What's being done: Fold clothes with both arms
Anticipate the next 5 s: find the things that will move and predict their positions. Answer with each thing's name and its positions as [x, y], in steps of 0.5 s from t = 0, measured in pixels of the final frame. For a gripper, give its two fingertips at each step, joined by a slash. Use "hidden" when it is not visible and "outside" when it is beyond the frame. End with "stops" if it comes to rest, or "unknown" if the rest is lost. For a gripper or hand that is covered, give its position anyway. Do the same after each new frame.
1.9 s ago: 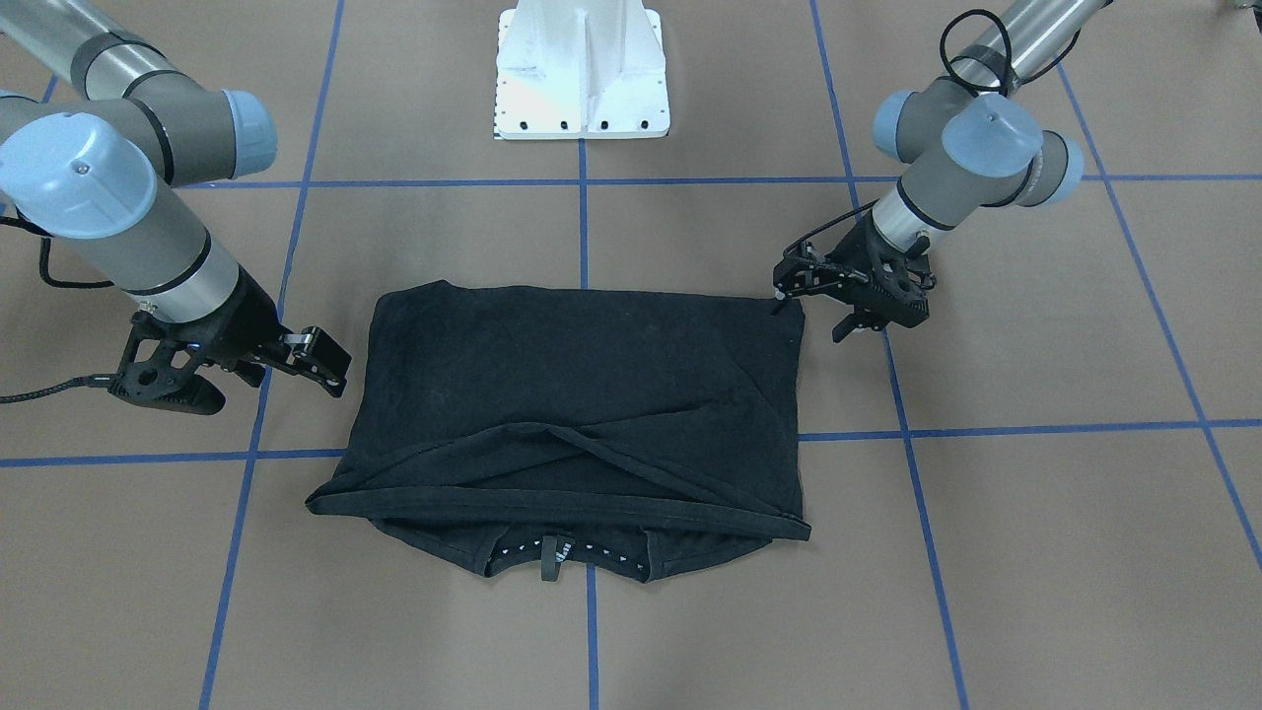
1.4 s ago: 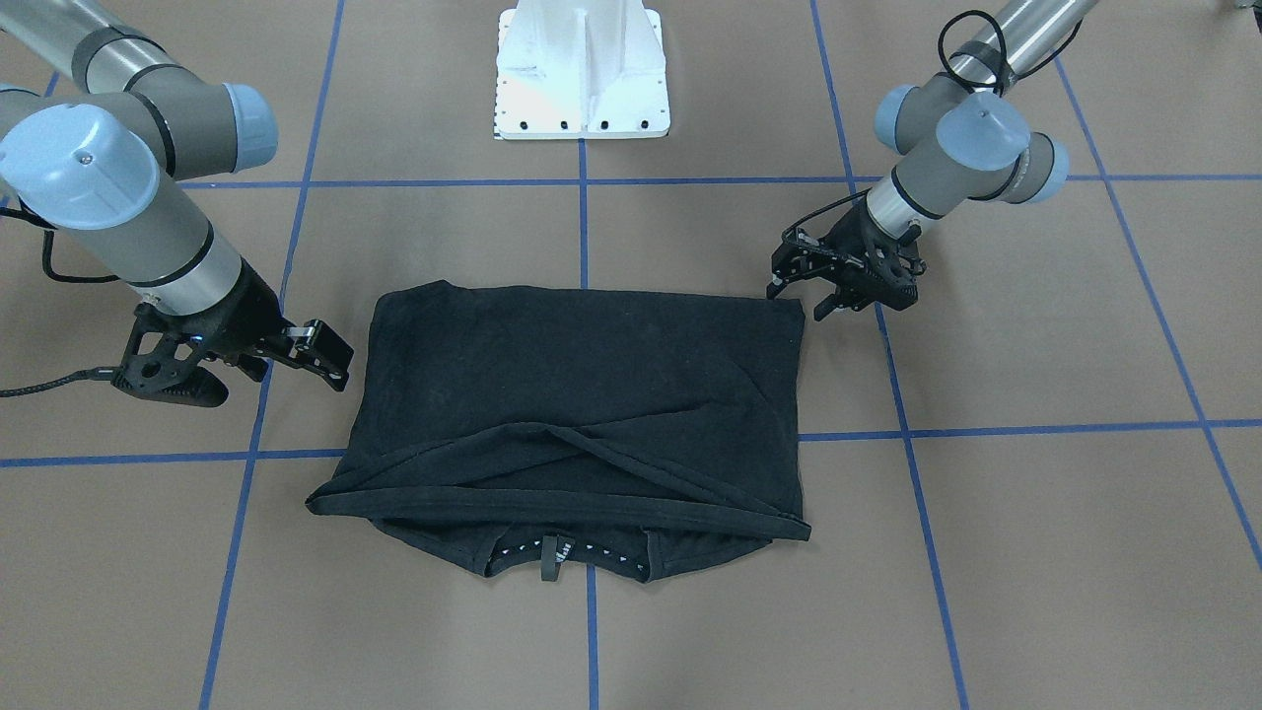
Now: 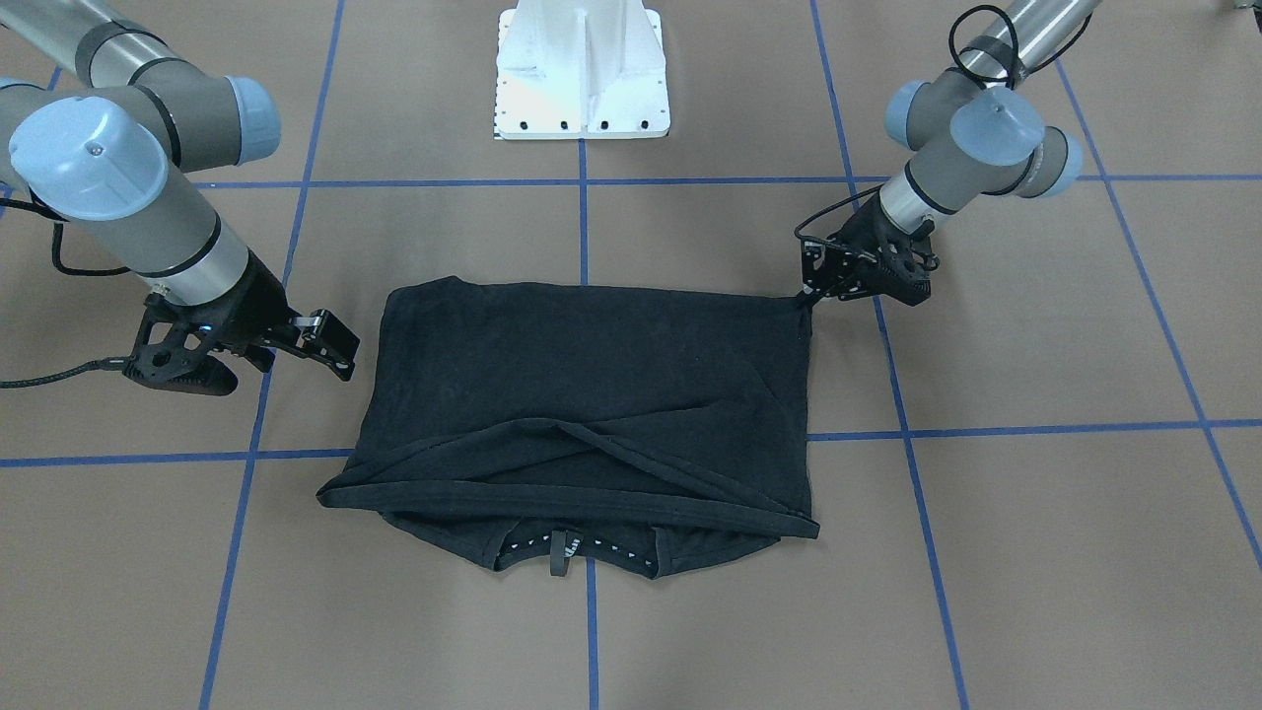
black T-shirt: [588, 422] [685, 427] [759, 438] [789, 460] [799, 467] stops
robot's left gripper: [801, 306]/[800, 306] [899, 359]/[898, 359] [1020, 490]/[1018, 489] [1041, 549]/[1036, 547] [1076, 519]/[1013, 481] [1078, 470]/[1010, 432] stops
robot's right gripper: [349, 373]/[275, 366] [383, 349]/[311, 344] [429, 327]/[359, 323] [451, 321]/[381, 317] [497, 339]/[427, 335] [585, 375]/[518, 369] [621, 376]/[560, 369] [622, 370]/[572, 364] [620, 369]/[575, 364] [618, 367]/[579, 363] [617, 367]/[587, 364]

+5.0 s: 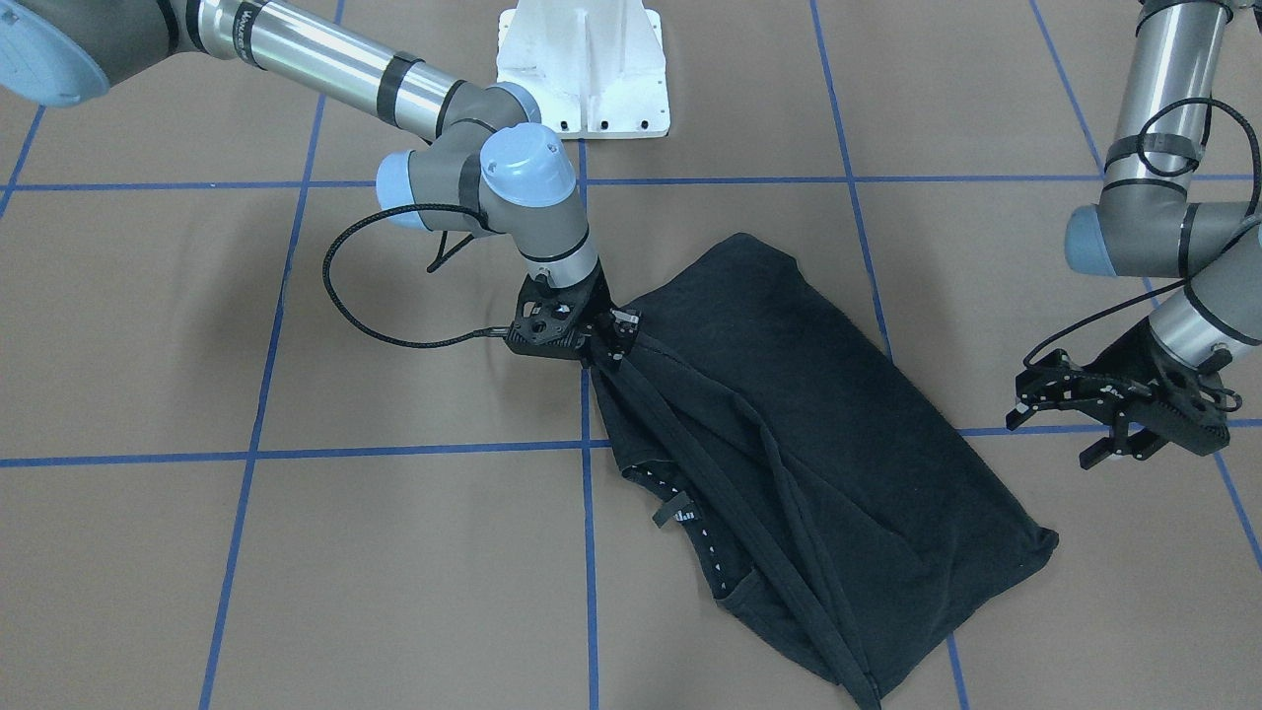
black T-shirt: [799, 467] [799, 467] [799, 467] [779, 436] [755, 396] [729, 369] stops
robot's left gripper: [1076, 461]/[1008, 425] [1077, 461]/[1009, 425] [1077, 461]/[1009, 425] [1075, 461]/[1007, 425] [1072, 460]/[1004, 423] [1063, 458]/[996, 421] [1054, 455]/[988, 419] stops
robot's right gripper: [617, 367]/[586, 364] [615, 368]/[590, 365] [607, 364]/[606, 364] [618, 326]/[617, 326] [608, 249]/[608, 249] [584, 211]/[583, 211] [587, 229]/[555, 227] [621, 234]/[555, 240] [683, 259]/[617, 268] [722, 291]/[658, 293] [712, 300]/[654, 299]

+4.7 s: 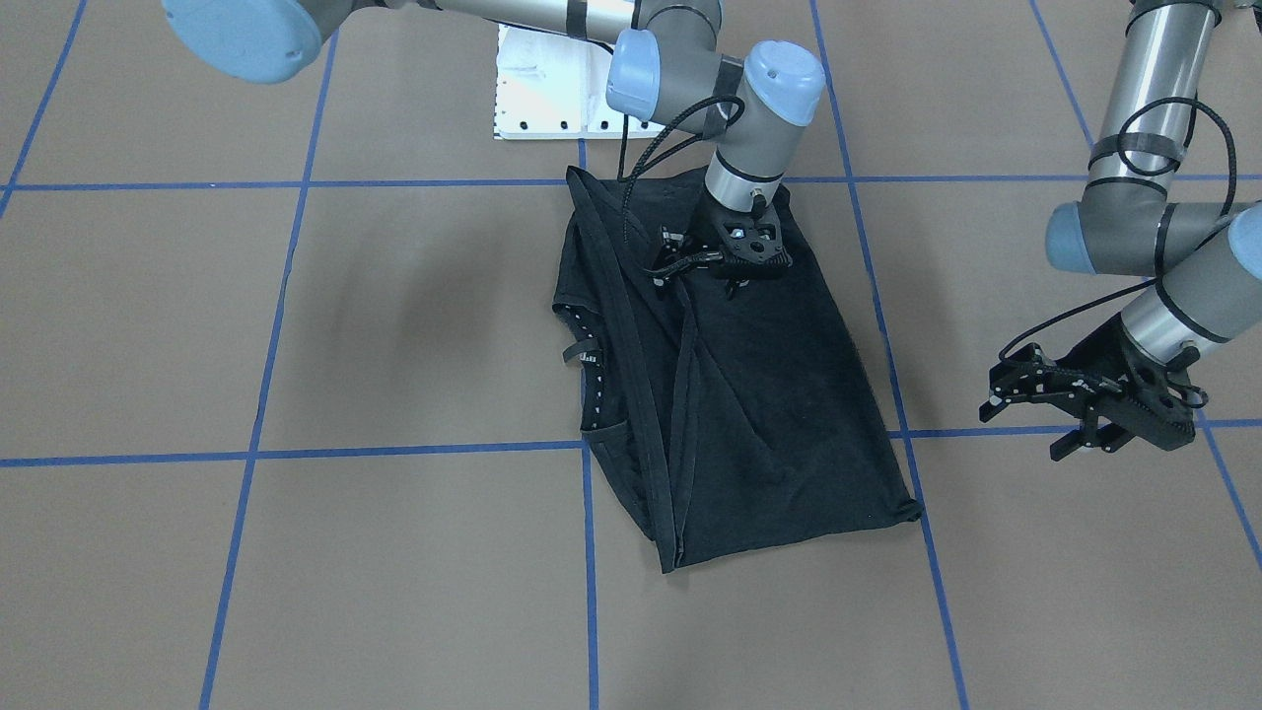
robot's right gripper: [723, 296]/[661, 297] [705, 297]/[648, 297] [691, 296]/[637, 297] [683, 305]/[629, 306] [646, 316]/[591, 320] [606, 302]/[547, 307] [682, 316]/[621, 317] [720, 326]/[663, 323] [706, 325]/[657, 323] [688, 338]/[659, 339] [674, 344]/[661, 346]

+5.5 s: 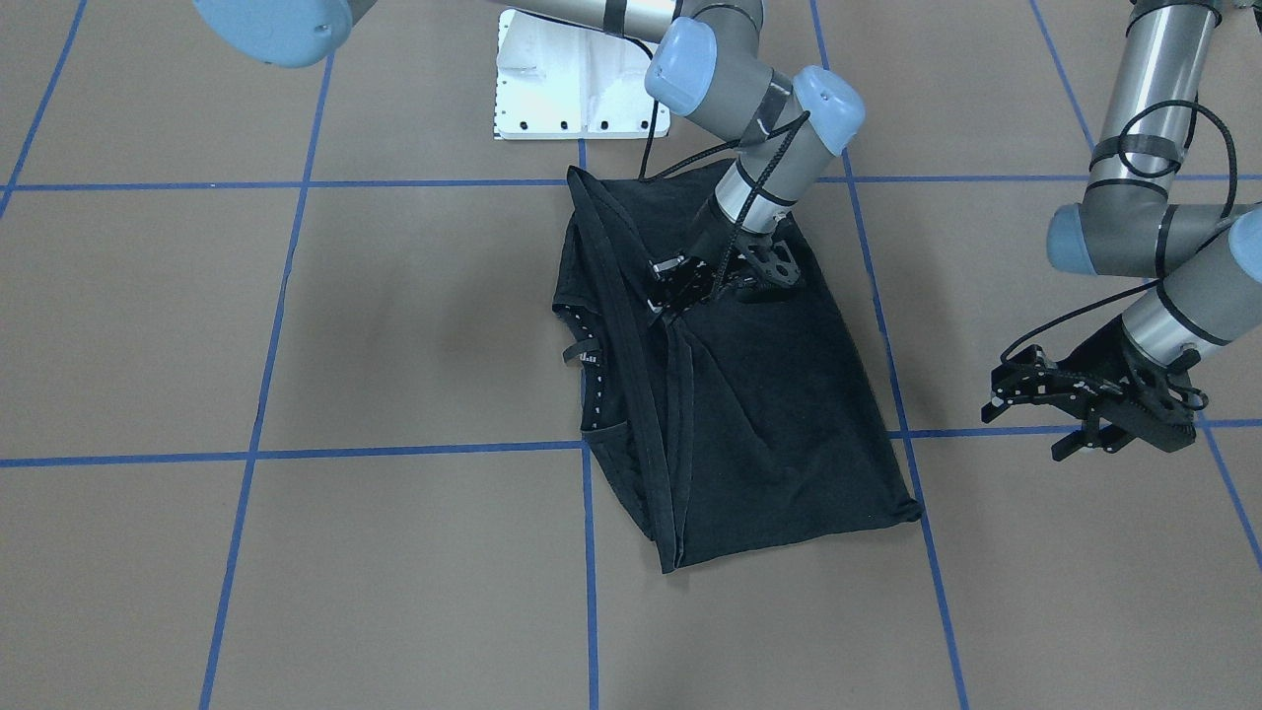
robot's right gripper: [662, 321]/[646, 322] [667, 313]/[650, 314] [695, 333]/[673, 333] [691, 362]/[669, 362] [704, 350]/[682, 350] [693, 349]/[674, 350] [682, 353]/[681, 353] [682, 351]/[682, 351] [695, 352]/[680, 353] [704, 362]/[669, 365] [687, 363]/[680, 364]

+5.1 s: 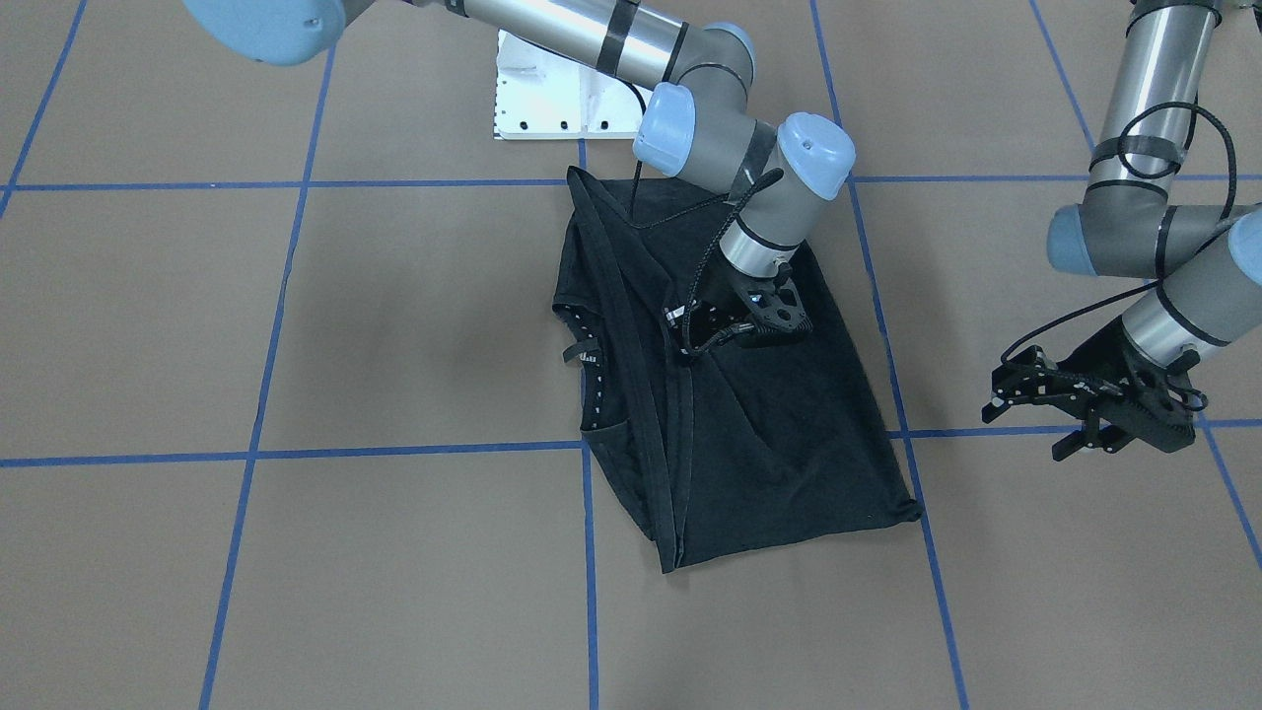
black T-shirt: [722, 363] [722, 363] [721, 363] [709, 362] [699, 360] [692, 360] stops
robot's left gripper: [1049, 453]/[984, 418] [1049, 454]/[984, 419] [1048, 454]/[984, 418] [1047, 453]/[982, 418] [1046, 453]/[981, 417] [1042, 452]/[978, 417] [977, 417]/[920, 385] [870, 309]/[821, 284] [800, 232]/[757, 216] [776, 207]/[738, 201] [764, 194]/[728, 191]
robot's right gripper: [683, 363]/[682, 363] [682, 364]/[681, 364] [645, 358]/[644, 358] [589, 362]/[588, 362] [546, 361]/[546, 361] [571, 353]/[531, 356] [592, 312]/[519, 308] [566, 236]/[497, 227] [571, 209]/[508, 201] stops

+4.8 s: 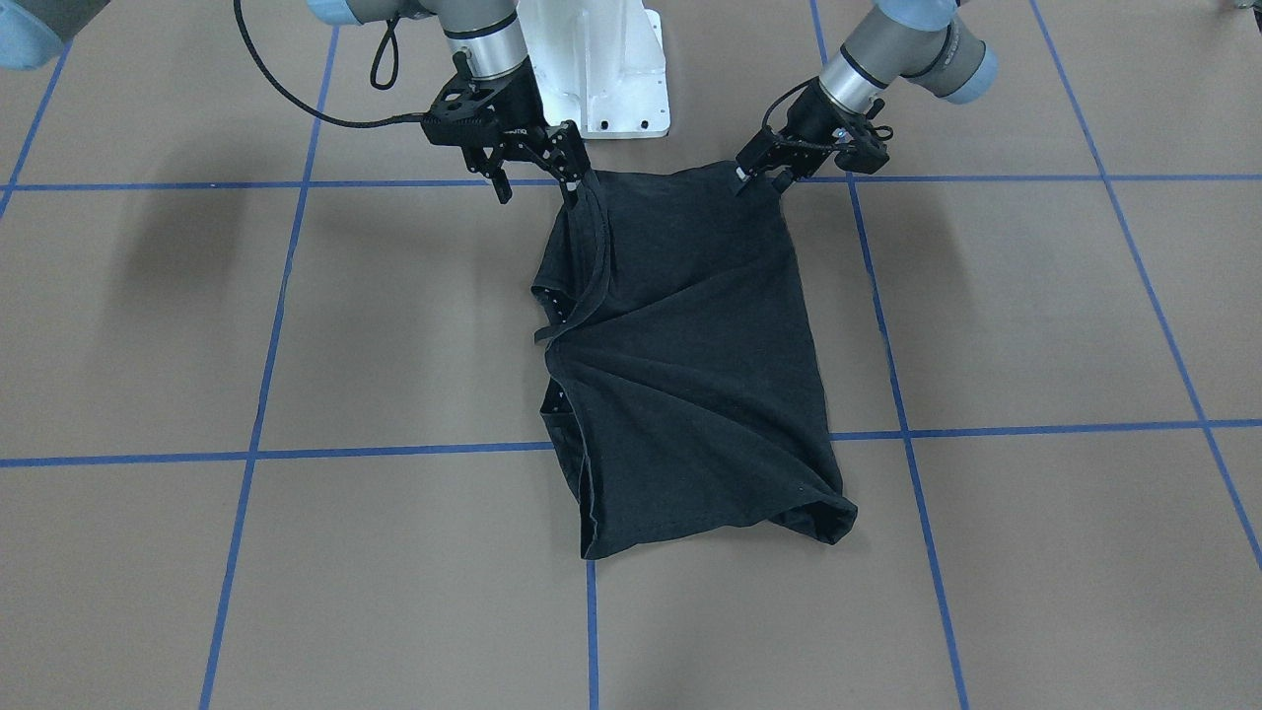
robot's left gripper: [768, 197]/[731, 194] [758, 190]/[722, 186] [734, 183]/[721, 181] [724, 177]/[722, 177] stops
robot's right gripper: [570, 208]/[509, 203] [573, 205]/[513, 201] [574, 207]/[514, 202] [597, 227]/[539, 217] [610, 228]/[554, 218] [601, 224]/[547, 213] [592, 221]/[551, 213] [591, 218]/[553, 211] [589, 215]/[557, 209] [586, 213]/[562, 209] [578, 209]/[574, 208]

